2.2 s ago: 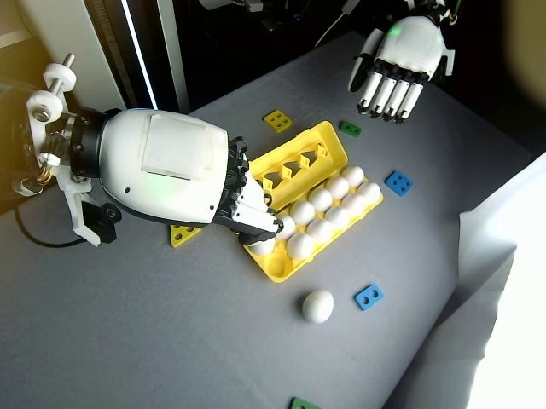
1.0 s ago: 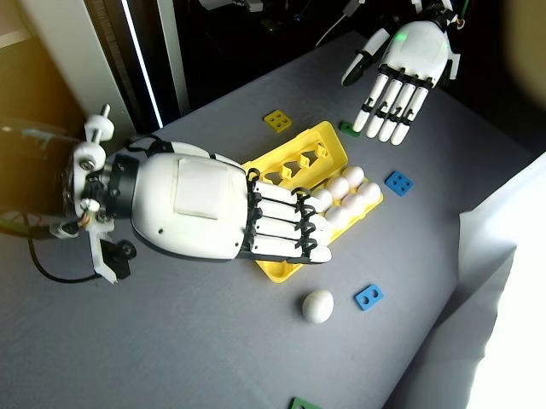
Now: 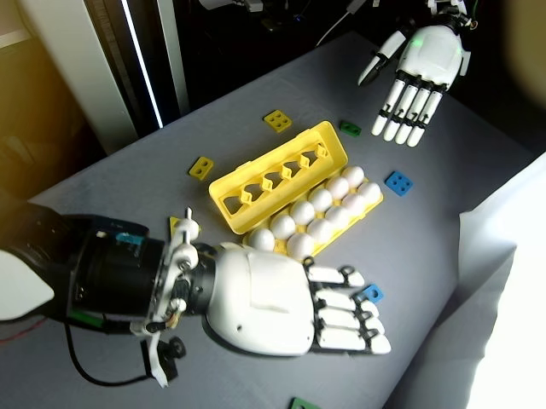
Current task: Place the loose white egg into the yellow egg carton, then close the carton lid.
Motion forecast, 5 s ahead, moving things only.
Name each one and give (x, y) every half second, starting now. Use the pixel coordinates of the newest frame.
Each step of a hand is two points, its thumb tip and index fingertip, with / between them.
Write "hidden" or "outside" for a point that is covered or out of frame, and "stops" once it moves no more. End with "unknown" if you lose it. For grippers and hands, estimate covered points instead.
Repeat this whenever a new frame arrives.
left robot hand: (294, 277)/(363, 280) (306, 295)/(343, 290) (313, 302)/(351, 298) (318, 309)/(361, 305) (316, 305)/(358, 304) (311, 301)/(353, 302) (307, 304)/(343, 305) (307, 303)/(340, 303) (306, 302)/(336, 302) stops
right robot hand: (360, 84)/(375, 134) (361, 78)/(372, 127) (361, 77)/(368, 125) (362, 79)/(368, 127) (357, 76)/(361, 124) (348, 69)/(347, 118) stops

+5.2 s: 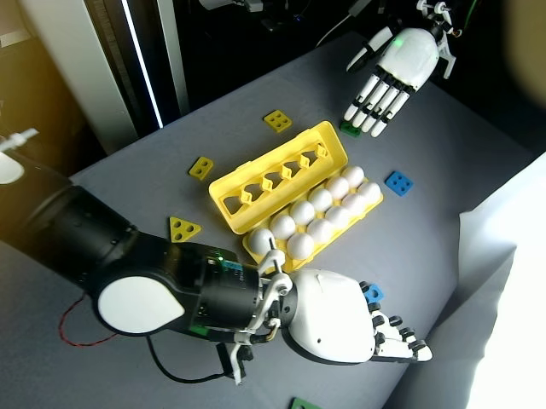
left robot hand: (305, 301)/(336, 300) (295, 269)/(329, 266) (272, 267)/(304, 263) (261, 269)/(292, 266) (263, 266)/(294, 264) (270, 260)/(301, 258) (271, 259)/(303, 255) (271, 257)/(304, 253) (269, 260)/(311, 252) (286, 251)/(380, 252) (275, 213)/(364, 221)
right robot hand: (348, 70)/(347, 118) (348, 70)/(347, 118) (348, 70)/(346, 118) (348, 70)/(346, 118) (347, 70)/(346, 118) (347, 70)/(346, 118) (347, 70)/(346, 118) (347, 70)/(346, 118) (347, 70)/(346, 118) (346, 68)/(344, 118) (334, 69)/(329, 118)

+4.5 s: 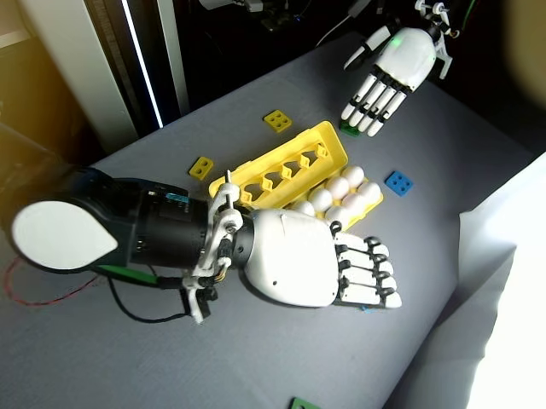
yellow egg carton lid: (279, 177) (279, 177) (279, 177) (279, 177) (279, 176) (310, 198) (315, 212) stops
left robot hand: (288, 251)/(387, 252) (270, 212)/(360, 221) (220, 206)/(312, 226) (169, 199)/(267, 234) (168, 195)/(272, 231) (172, 190)/(281, 229) (176, 192)/(285, 234) (177, 193)/(287, 235) (175, 190)/(285, 231) (176, 189)/(285, 231) (177, 186)/(286, 229)
right robot hand: (346, 68)/(344, 118) (333, 70)/(328, 118) (323, 75)/(318, 122) (313, 79)/(308, 127) (308, 82)/(302, 129) (313, 83)/(310, 133) (323, 99)/(325, 148) (328, 106)/(333, 156) (341, 87)/(346, 136) (352, 51)/(355, 98) (351, 50)/(352, 97)

